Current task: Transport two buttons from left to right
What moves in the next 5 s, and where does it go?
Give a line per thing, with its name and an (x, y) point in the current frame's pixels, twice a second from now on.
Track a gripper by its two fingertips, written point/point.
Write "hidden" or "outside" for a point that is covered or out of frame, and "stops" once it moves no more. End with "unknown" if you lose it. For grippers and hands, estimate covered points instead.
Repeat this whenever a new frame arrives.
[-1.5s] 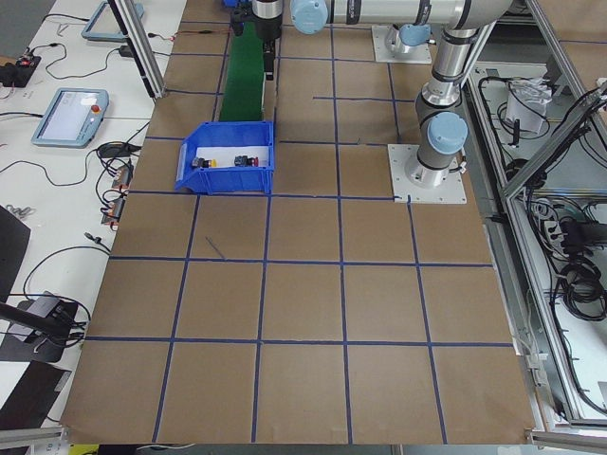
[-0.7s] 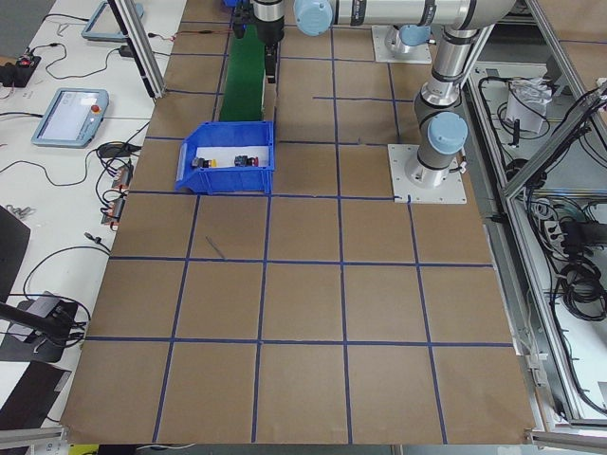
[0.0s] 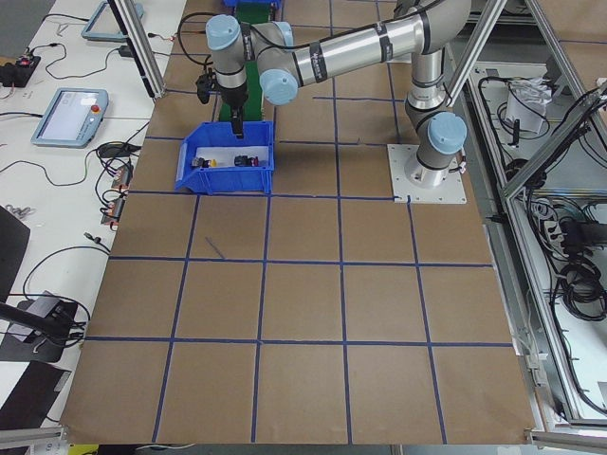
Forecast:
red push button: (247, 161) (247, 161) (247, 161) (247, 161) (247, 161) (247, 159) (249, 151) (253, 139) (263, 108) (255, 95) (246, 91)
robot's left gripper: (241, 137)/(242, 116) (234, 158)/(233, 137) (238, 163)/(238, 144) (241, 166)/(240, 148) (242, 168)/(242, 151) (244, 168)/(243, 155) (245, 164)/(244, 155) (250, 145)/(249, 137) (261, 111)/(259, 103) (257, 91)/(255, 83) (244, 96)/(243, 89)

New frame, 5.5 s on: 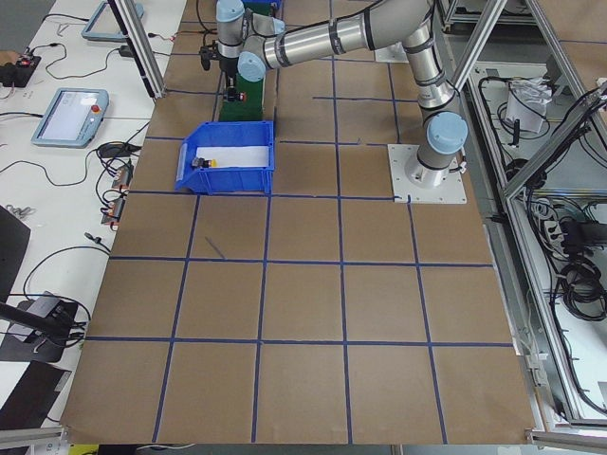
red push button: (234, 97) (233, 97) (232, 97) (231, 97) hidden hidden hidden (232, 85) (233, 84) (233, 81) (234, 79)
robot's left gripper: (231, 100)/(230, 93) (229, 102)/(228, 91) (229, 102)/(230, 85) (228, 125)/(232, 105) (220, 157)/(225, 137) (211, 164)/(216, 144) (208, 170)/(213, 150) (209, 172)/(213, 152) (209, 172)/(212, 152) (205, 174)/(209, 154) (204, 172)/(207, 155)

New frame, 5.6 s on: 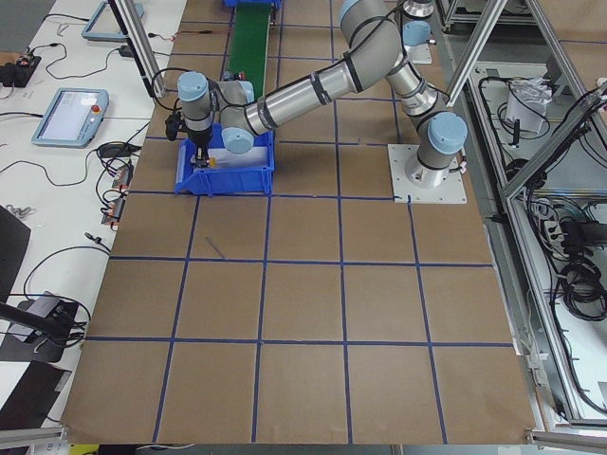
red push button: (234, 76) hidden hidden (234, 68) hidden hidden hidden hidden (236, 61) stops
yellow push button: (203, 161) (208, 149) (220, 127) (235, 99) (240, 96) (239, 102) (240, 106) stops
robot's left gripper: (204, 166)/(205, 157) (209, 152)/(210, 143) (226, 124)/(226, 115) (241, 100)/(241, 92) (242, 96)/(241, 89) (240, 107)/(240, 100) (241, 110)/(241, 102) (238, 111)/(238, 95) (242, 101)/(241, 83) (258, 86)/(255, 67) (272, 79)/(268, 60)
robot's right gripper: outside outside outside outside (264, 18)/(264, 6) (246, 38)/(246, 26) (234, 50)/(234, 37) (228, 56)/(229, 43) (226, 60)/(227, 48) (226, 63)/(226, 50) (226, 60)/(226, 55)

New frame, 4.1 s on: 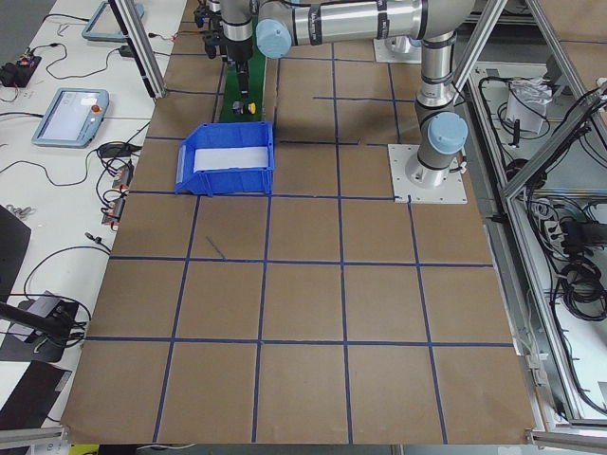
red push button: (236, 61) (237, 58) (237, 55) (238, 53) (238, 51) (239, 49) (239, 47) (240, 45) hidden hidden hidden
yellow push button: (244, 108) (244, 105) (244, 103) (245, 100) (245, 98) (245, 97) (245, 94) (245, 92) (246, 89) stops
robot's left gripper: (245, 98)/(243, 80) (262, 81)/(259, 62) (273, 80)/(269, 61) (272, 82)/(271, 63) (273, 80)/(273, 60) stops
robot's right gripper: (226, 61)/(227, 48) (226, 63)/(226, 51) (226, 58)/(226, 55) (226, 40)/(226, 39) (227, 39)/(226, 31) (227, 43)/(227, 31) (230, 50)/(231, 38) (234, 51)/(234, 42) (234, 40)/(233, 35) (237, 10)/(235, 5) outside

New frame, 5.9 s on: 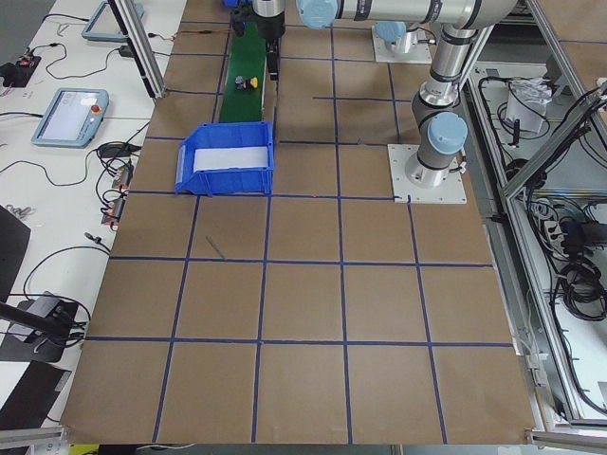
yellow push button: (247, 82) (247, 80) (248, 77) (248, 74) (248, 72) (248, 70) (249, 68) (249, 65) (249, 63) stops
robot's right gripper: outside outside outside outside outside outside outside outside outside outside (232, 23)/(234, 16)

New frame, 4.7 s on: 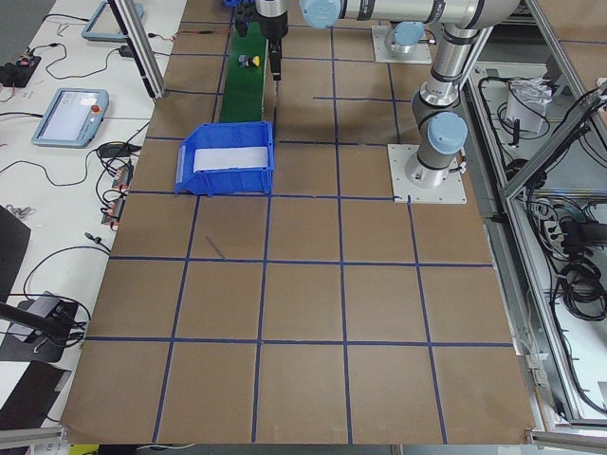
yellow push button: (249, 61) (249, 59) (249, 57) (249, 55) (250, 52) (250, 50) (251, 48) (253, 45) (254, 43) stops
robot's right gripper: (231, 7)/(231, 0) (233, 30)/(235, 23) (234, 44)/(237, 37) (234, 51)/(236, 43) (235, 50)/(237, 42) (237, 50)/(239, 43) (238, 47)/(239, 40) (243, 46)/(244, 41) (242, 44)/(243, 40) (239, 42)/(242, 32) (243, 41)/(246, 31)

